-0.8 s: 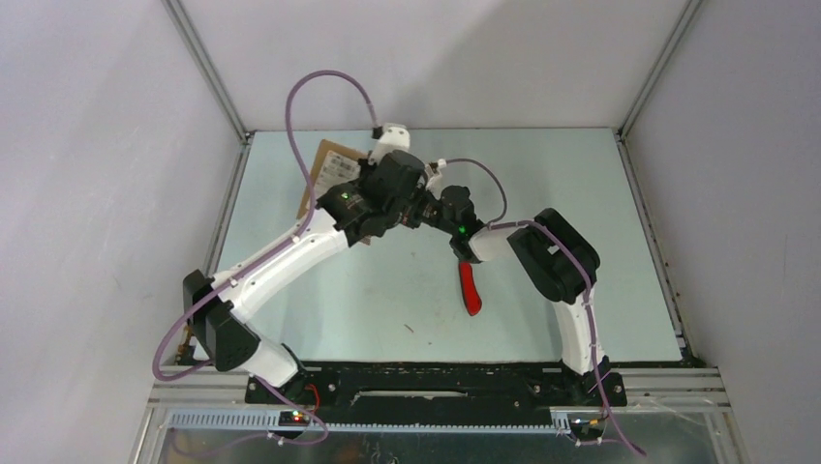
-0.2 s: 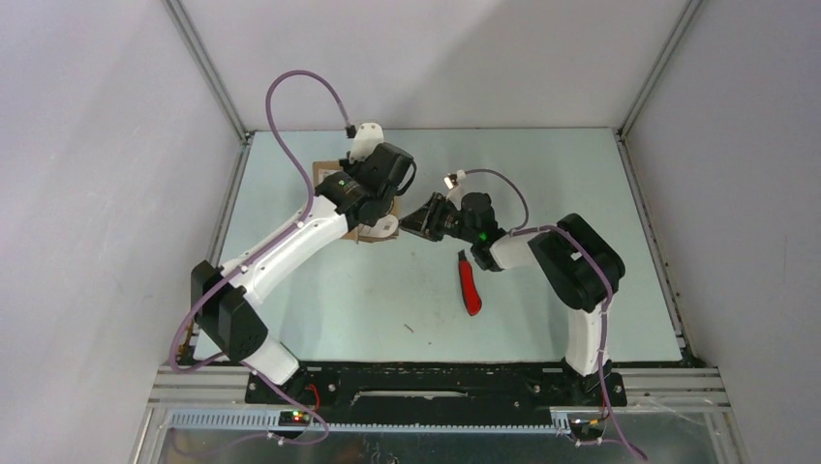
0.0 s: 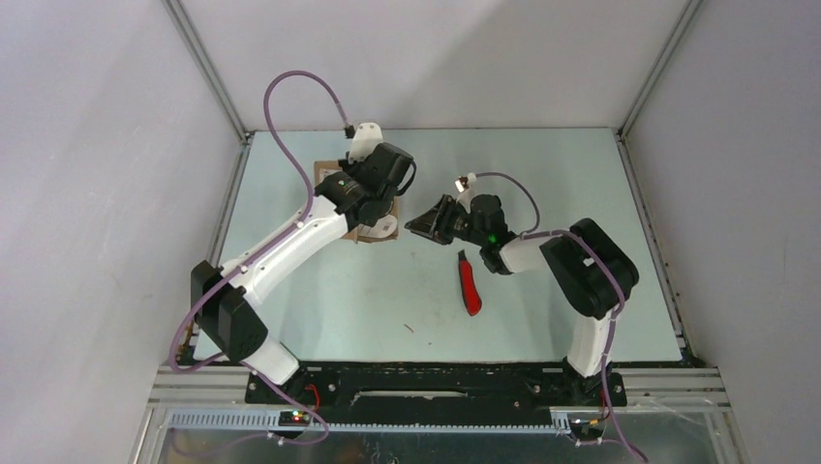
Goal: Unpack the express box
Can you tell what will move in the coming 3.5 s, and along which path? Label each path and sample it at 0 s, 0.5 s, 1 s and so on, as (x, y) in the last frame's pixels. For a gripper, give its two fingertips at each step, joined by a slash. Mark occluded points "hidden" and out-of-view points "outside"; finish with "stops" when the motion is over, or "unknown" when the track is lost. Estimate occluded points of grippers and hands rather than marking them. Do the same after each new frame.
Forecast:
brown cardboard box: (357, 201) (358, 201) (356, 201) (357, 202) (361, 205) (362, 211) (358, 218) (355, 223)
white oval package with printed label: (372, 215) (373, 215) (372, 215) (372, 216) (392, 204) (435, 191) (462, 221) (480, 240)
robot's left gripper: (352, 182)/(352, 182) (353, 182)/(353, 182) (355, 182)/(355, 182) (355, 182)/(355, 182) (352, 186)/(352, 186) (342, 192)/(342, 192) (310, 210)/(343, 191) (280, 197)/(320, 180)
robot's right gripper: (406, 224)/(411, 228) (396, 230)/(402, 233) (392, 223)/(397, 226) (389, 225)/(393, 227) (408, 220)/(408, 220) (484, 201)/(484, 201) (499, 237)/(499, 238) (506, 232)/(530, 246)

